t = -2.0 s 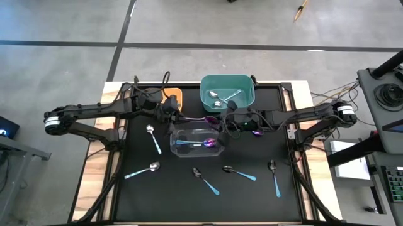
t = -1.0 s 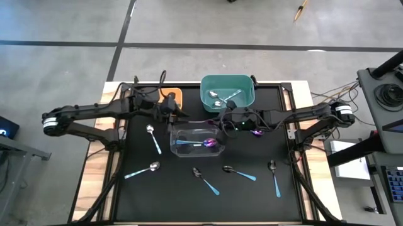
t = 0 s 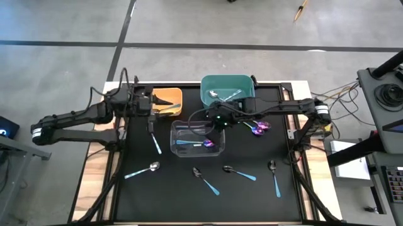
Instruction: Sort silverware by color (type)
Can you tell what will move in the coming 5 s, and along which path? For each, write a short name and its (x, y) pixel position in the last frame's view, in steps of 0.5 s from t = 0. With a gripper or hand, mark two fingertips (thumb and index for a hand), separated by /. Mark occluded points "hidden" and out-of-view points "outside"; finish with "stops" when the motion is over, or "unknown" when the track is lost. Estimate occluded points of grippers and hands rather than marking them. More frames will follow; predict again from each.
iridescent purple spoon with blue handle: (197, 127) (199, 132) (197, 134) (196, 135) (196, 135) (196, 135) (196, 134) (196, 134) (196, 134) (198, 139) (198, 140)
hand on the left: outside outside (8, 100)/(6, 109) (19, 74)/(13, 83) outside outside outside outside outside outside outside
robot's right gripper: (210, 126)/(210, 126) (212, 133)/(212, 133) (208, 134)/(208, 134) (206, 135)/(206, 135) (205, 135)/(205, 135) stops

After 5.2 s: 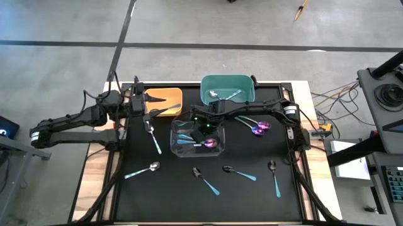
robot's left gripper: (166, 101)/(167, 108) (166, 100)/(167, 108) (167, 106)/(168, 112) (170, 107)/(171, 113) (174, 107)/(175, 113) (176, 105)/(177, 112) stops
robot's right gripper: (203, 136)/(204, 135) (205, 133)/(206, 133) (206, 125)/(206, 124) (213, 132)/(213, 131) (224, 144)/(224, 143) (237, 160)/(237, 158) (241, 169)/(241, 167) (238, 174)/(239, 168) (238, 178)/(239, 172) stops

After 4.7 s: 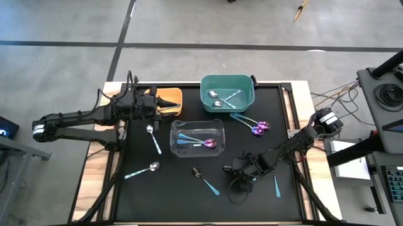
black spoon with blue handle: (239, 173) (239, 173) (235, 173) (229, 173) (223, 168) (215, 156) (210, 148) (205, 144) (201, 142) stops
robot's left gripper: (177, 105)/(178, 111) (177, 105)/(178, 111) (177, 105)/(178, 112) (177, 103)/(178, 110) (180, 104)/(181, 111) (180, 106)/(181, 113) (188, 121)/(186, 128) (196, 128)/(192, 136) (199, 131)/(196, 138) (205, 135)/(200, 141) (204, 135)/(204, 136)
robot's right gripper: (239, 177)/(240, 172) (240, 176)/(240, 172) (239, 174)/(239, 174) (236, 178)/(236, 177) (223, 171)/(223, 171) (212, 156)/(212, 156) (204, 149)/(204, 149) (202, 143)/(202, 143) stops

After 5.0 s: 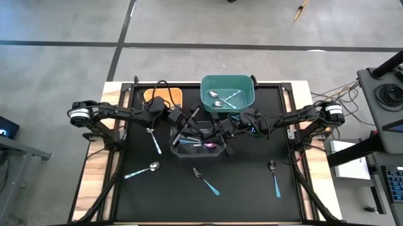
black spoon with blue handle: (201, 141) (200, 138) (197, 130) (186, 112) (174, 88) (166, 83) (158, 83) (157, 84) (158, 82) (160, 77) (158, 75)
hand on the right: outside outside outside outside outside outside (246, 224)/(249, 218) (250, 219)/(253, 213) (250, 212)/(252, 204) (230, 214)/(231, 207) (202, 221)/(201, 215)
robot's left gripper: (204, 135)/(204, 136) (204, 129)/(204, 129) (201, 119)/(201, 119) (193, 101)/(193, 101) (172, 74)/(172, 74) (164, 68)/(164, 68) (153, 73)/(153, 73) (151, 73)/(151, 73) (154, 72)/(154, 72) (154, 66)/(154, 66) (151, 65)/(151, 65)
robot's right gripper: (201, 141)/(200, 141) (200, 136)/(199, 134) (199, 127)/(199, 122) (201, 115)/(201, 110) (205, 97)/(206, 93) (205, 78)/(207, 73) (209, 69)/(211, 65) (210, 68)/(212, 63) (212, 57)/(214, 53) (196, 65)/(197, 60) (177, 71)/(178, 66)

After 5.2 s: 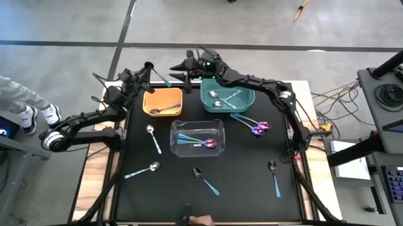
black spoon with blue handle: (158, 74) (158, 74) (160, 75) (162, 75) (164, 76) (166, 79) (166, 84) (167, 89) (166, 92) stops
hand on the right: (190, 223)/(190, 218) (179, 223)/(179, 218) (175, 224)/(174, 219) (175, 224)/(174, 219) (177, 224)/(175, 218) (178, 225)/(176, 220) stops
robot's left gripper: (150, 65)/(150, 65) (149, 64)/(149, 64) (153, 66)/(153, 66) (155, 66)/(155, 66) (154, 65)/(156, 68) (146, 63)/(151, 67) (145, 64)/(149, 68) (156, 81)/(159, 85) (154, 80)/(159, 88) (155, 85)/(158, 91) (154, 87)/(154, 87)
robot's right gripper: (170, 73)/(170, 69) (161, 74)/(162, 69) (159, 76)/(160, 71) (159, 74)/(160, 74) (162, 75)/(162, 75) (164, 79)/(164, 79) (163, 92)/(163, 92) stops

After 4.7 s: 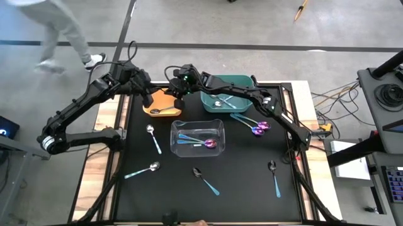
black spoon with blue handle: (166, 92) (164, 92) (161, 98) (163, 100) (163, 103) (163, 104) (162, 105) (162, 105) (162, 105) (162, 106) (164, 109)
hand on the right: (183, 225)/(180, 223) (180, 225)/(178, 222) (184, 224)/(183, 218) (198, 220)/(198, 213) (198, 222)/(197, 215) outside outside outside outside outside outside
robot's left gripper: (156, 87)/(157, 90) (152, 88)/(152, 88) (150, 94)/(150, 94) (152, 97)/(152, 97) (153, 100)/(153, 100) (151, 99)/(151, 99) (151, 103)/(151, 103) stops
robot's right gripper: (165, 93)/(165, 93) (164, 93)/(164, 91) (167, 91)/(167, 87) (178, 81)/(178, 78) (179, 83)/(179, 80) (178, 87)/(177, 84) (179, 95)/(178, 92) stops

